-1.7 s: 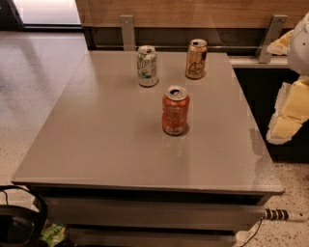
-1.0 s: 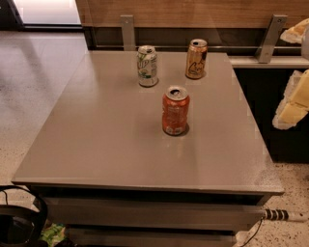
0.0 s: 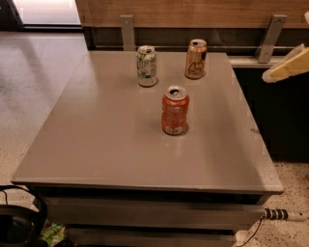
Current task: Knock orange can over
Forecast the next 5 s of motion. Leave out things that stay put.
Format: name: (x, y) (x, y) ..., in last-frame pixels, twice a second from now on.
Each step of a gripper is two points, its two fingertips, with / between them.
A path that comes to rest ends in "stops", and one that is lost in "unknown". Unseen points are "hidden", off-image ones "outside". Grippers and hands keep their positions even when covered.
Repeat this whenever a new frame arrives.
robot gripper: (265, 77)/(306, 16) (255, 71)/(293, 15) (239, 69)/(274, 19) (222, 68)/(254, 24) (207, 69)/(238, 30) (201, 69)/(231, 35) (200, 69)/(230, 40) (200, 68)/(229, 43) (196, 67)/(225, 43) (189, 67)/(214, 47) (187, 63)/(204, 49)

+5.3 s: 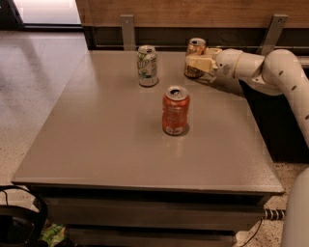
orange can: (195, 58) (194, 59) (196, 56) (202, 52) (208, 51) (210, 55) (212, 60) (211, 65) (210, 69) (206, 72) (203, 76)
robot gripper: (187, 60)/(199, 51) (186, 60)/(197, 51) (189, 58)/(199, 49) (193, 55)/(203, 45) (198, 55)/(208, 43) (201, 60)/(209, 47) (204, 66)/(211, 53) (203, 71)/(209, 58) (201, 75)/(207, 63) (198, 79)/(204, 67) (194, 82)/(201, 70)

